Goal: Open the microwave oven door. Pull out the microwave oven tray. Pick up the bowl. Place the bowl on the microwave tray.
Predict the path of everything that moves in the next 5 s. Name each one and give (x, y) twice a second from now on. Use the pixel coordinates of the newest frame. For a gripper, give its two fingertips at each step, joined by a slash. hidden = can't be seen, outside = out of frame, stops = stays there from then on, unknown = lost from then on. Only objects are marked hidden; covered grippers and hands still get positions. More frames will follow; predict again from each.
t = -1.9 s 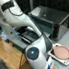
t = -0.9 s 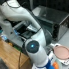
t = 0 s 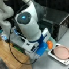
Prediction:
light green bowl: (48, 44) (46, 35) (42, 33) (41, 30) (41, 29) (42, 28) (42, 28) (42, 28) stops
orange toy food: (50, 45) (47, 36) (44, 34) (43, 32) (43, 30) (44, 29) (45, 28) stops
gripper: (42, 50)/(42, 49) (40, 40)/(40, 40) (36, 37)/(36, 37) (36, 35)/(36, 34) (37, 33)/(37, 32) (38, 32)/(38, 32) (39, 31)/(39, 31) (38, 34)/(42, 30) (34, 33)/(40, 26) (29, 31)/(35, 23) (34, 41)/(40, 33)

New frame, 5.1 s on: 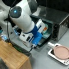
light green bowl: (42, 28) (42, 28) (42, 28) (42, 28) (42, 28) (42, 28) (42, 28) (42, 28) (42, 28) (44, 27) hidden
orange toy food: (45, 28) hidden hidden (45, 28) (45, 28) (45, 28) (45, 28) (45, 28) (45, 28) (47, 26) hidden
glass oven door: (34, 38) (34, 38) (34, 38) (34, 38) (34, 38) (34, 38) (34, 38) (34, 36) (34, 32) (36, 29) (40, 26)
metal oven tray: (41, 30) (41, 30) (41, 30) (41, 30) (41, 30) (41, 30) (41, 30) (41, 30) (41, 29) (43, 28) hidden
gripper: (35, 43)/(41, 35) (41, 40)/(46, 32) (41, 41)/(46, 34) (35, 49)/(39, 41) (36, 48)/(41, 40) (39, 49)/(43, 41) (39, 47)/(43, 39) (40, 45)/(44, 37) (40, 38)/(44, 30) (42, 34)/(46, 26) (47, 28)/(52, 20)

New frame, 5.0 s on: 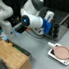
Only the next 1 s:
gripper: (47, 28)/(52, 20) (46, 21)/(52, 14) (39, 22)/(47, 15)

